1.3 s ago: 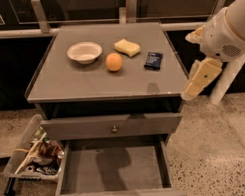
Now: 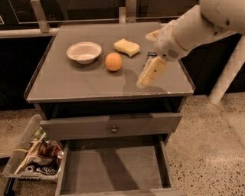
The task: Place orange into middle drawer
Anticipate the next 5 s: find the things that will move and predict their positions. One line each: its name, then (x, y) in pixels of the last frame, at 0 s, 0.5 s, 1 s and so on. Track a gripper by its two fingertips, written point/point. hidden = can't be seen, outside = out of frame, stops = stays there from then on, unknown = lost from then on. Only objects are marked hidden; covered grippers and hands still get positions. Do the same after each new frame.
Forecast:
orange: (114, 62) (114, 62) (114, 62) (114, 62) (114, 62) (114, 62) (114, 62) (110, 66) (108, 66) stops
robot gripper: (140, 85)/(146, 37) (133, 87)/(141, 42) (126, 84)/(134, 43) (120, 79)/(126, 41) (113, 74)/(118, 39) (109, 78)/(116, 43) (109, 83)/(119, 48) (108, 78)/(113, 57) (107, 75)/(110, 60) stops

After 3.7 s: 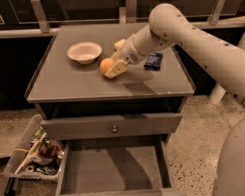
orange: (108, 67) (108, 66) (108, 65) (110, 64) (117, 63) (124, 61) (134, 76) (146, 99) (150, 107) (147, 117) (148, 129)
robot gripper: (108, 76)/(111, 60) (107, 75)/(110, 59) (107, 74)/(110, 58) (109, 73)/(112, 57) (117, 73)/(119, 54) (124, 73)/(127, 50) (134, 88)/(137, 65) (145, 111)/(148, 88) (149, 119)/(152, 96) (145, 128)/(149, 106) (145, 139)/(150, 119)

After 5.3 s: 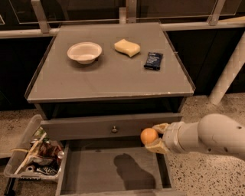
orange: (149, 137) (147, 140) (145, 143) (138, 150) (134, 155) (131, 158) (129, 156) (128, 155) (128, 155) (128, 156) (131, 157)
robot gripper: (146, 147)/(152, 128) (144, 150)/(150, 131) (142, 152)/(148, 135) (136, 159)/(141, 142) (131, 164)/(137, 147) (128, 167)/(134, 150) (126, 164)/(132, 149) (125, 162)/(131, 147) (125, 162)/(131, 147) (124, 166)/(131, 147) (123, 173)/(135, 143)

